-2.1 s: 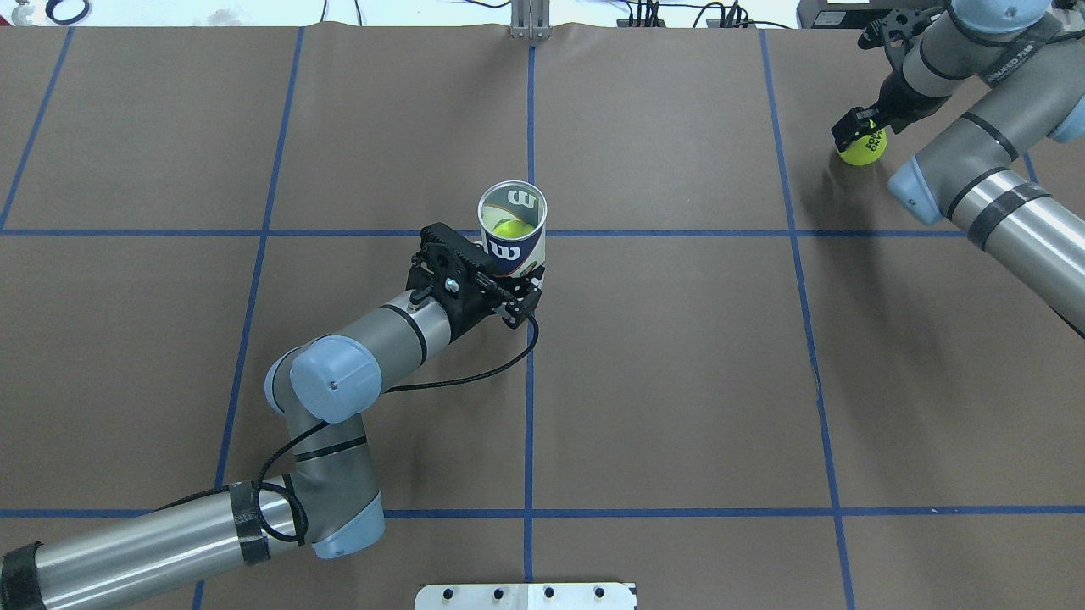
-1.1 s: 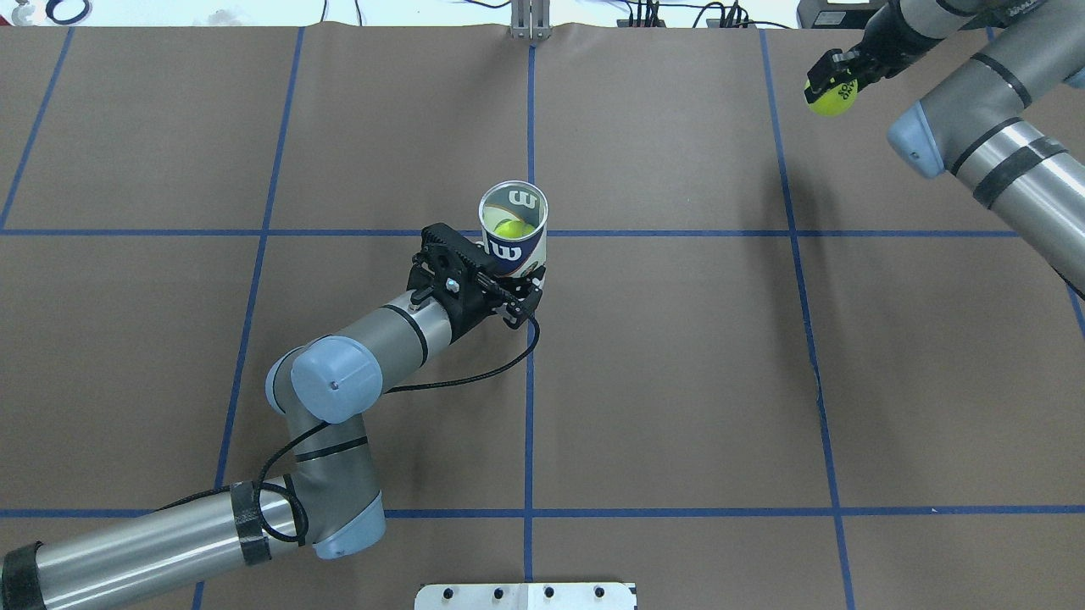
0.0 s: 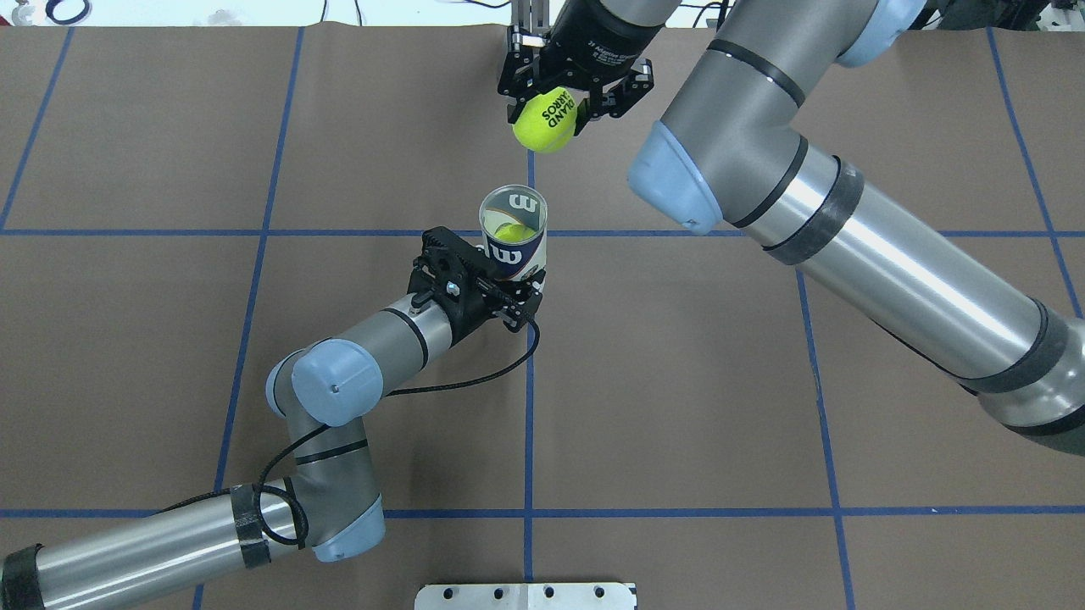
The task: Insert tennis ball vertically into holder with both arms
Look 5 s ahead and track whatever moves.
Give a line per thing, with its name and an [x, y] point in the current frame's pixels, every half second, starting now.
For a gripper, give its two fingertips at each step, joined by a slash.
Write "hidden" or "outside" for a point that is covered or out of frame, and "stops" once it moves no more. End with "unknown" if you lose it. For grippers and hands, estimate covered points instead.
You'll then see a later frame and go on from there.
yellow tennis ball: [546, 119] [518, 160] [515, 185] [514, 203] [512, 212] [512, 212] [511, 212] [510, 213] [509, 219] [508, 222] [506, 239]
robot's right gripper: [516, 118]/[571, 128] [486, 158]/[542, 167] [484, 183]/[539, 191] [477, 190]/[543, 199] [468, 184]/[547, 198] [471, 183]/[547, 197] [502, 192]/[513, 194] [513, 191]/[513, 191] [514, 213]/[514, 213] [516, 193]/[516, 193] [505, 166]/[552, 172]

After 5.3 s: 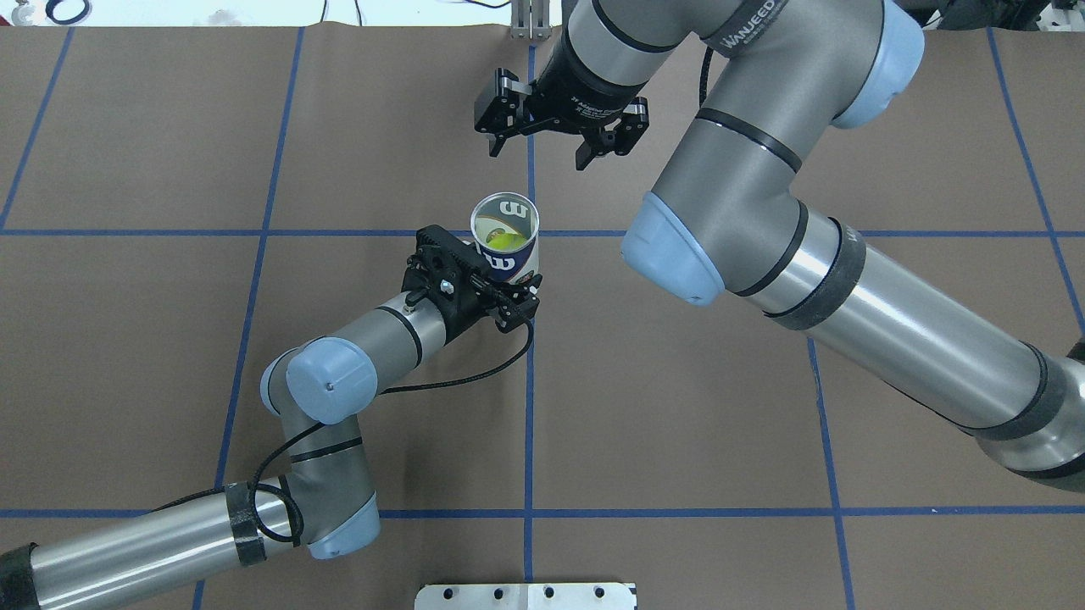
robot's left gripper: [488, 243]/[537, 277] [481, 247]/[530, 282] [470, 253]/[519, 288] [473, 253]/[522, 288] [474, 254]/[523, 289] [473, 256]/[522, 292] [470, 288]/[518, 326] [477, 318]/[524, 359] [382, 290]/[422, 336] [238, 184]/[282, 219] [96, 145]/[149, 171]
robot's right gripper: [498, 152]/[572, 163] [507, 135]/[586, 149] [520, 125]/[599, 140] [525, 125]/[602, 140] [527, 123]/[605, 138] [532, 123]/[609, 139] [537, 125]/[615, 141] [552, 114]/[628, 132] [671, 96]/[743, 113] [821, 115]/[885, 118] [952, 145]/[1011, 128]

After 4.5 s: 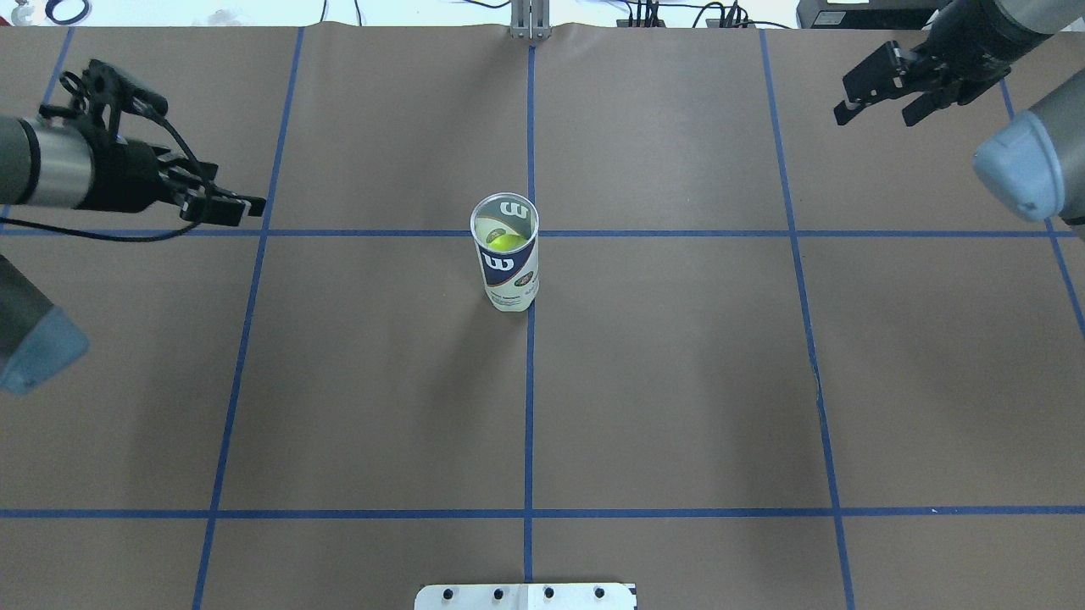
robot's left gripper: [223, 177]/[268, 211] [81, 145]/[136, 169] outside/[17, 155] outside outside outside outside stops
robot's right gripper: [835, 118]/[898, 119] [961, 148]/[1020, 130] [1033, 194]/outside [1064, 195]/outside outside outside outside outside outside outside outside

